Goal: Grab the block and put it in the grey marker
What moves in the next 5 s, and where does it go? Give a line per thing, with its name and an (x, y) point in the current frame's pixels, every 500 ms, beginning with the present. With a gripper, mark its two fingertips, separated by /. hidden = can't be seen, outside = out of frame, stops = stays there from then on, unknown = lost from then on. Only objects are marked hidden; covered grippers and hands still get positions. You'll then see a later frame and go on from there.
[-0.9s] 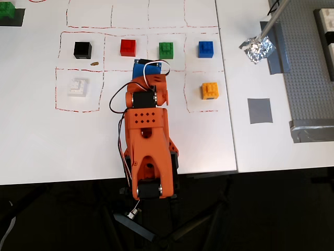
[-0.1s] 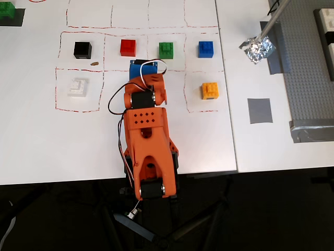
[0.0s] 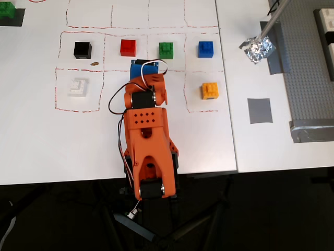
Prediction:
gripper: (146, 69)/(146, 69) (145, 70)/(145, 70) (144, 63)/(144, 63) (163, 53)/(163, 53) (185, 52)/(185, 52) (191, 46)/(203, 42) (193, 47)/(215, 43) (195, 53)/(219, 51) (197, 52)/(210, 51) (194, 56)/(206, 51) (195, 73)/(198, 60)

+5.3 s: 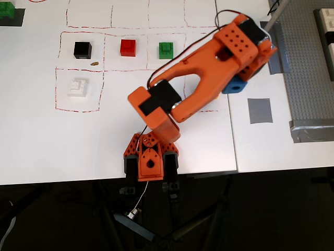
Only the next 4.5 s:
gripper: (221, 93)/(220, 79) (260, 117)/(259, 102) (256, 122)/(256, 108) (251, 120)/(252, 102) (246, 119)/(248, 87) (216, 107)/(214, 91) (180, 65)/(180, 65) (146, 58)/(146, 58) (145, 66)/(145, 66) (145, 71)/(145, 71)

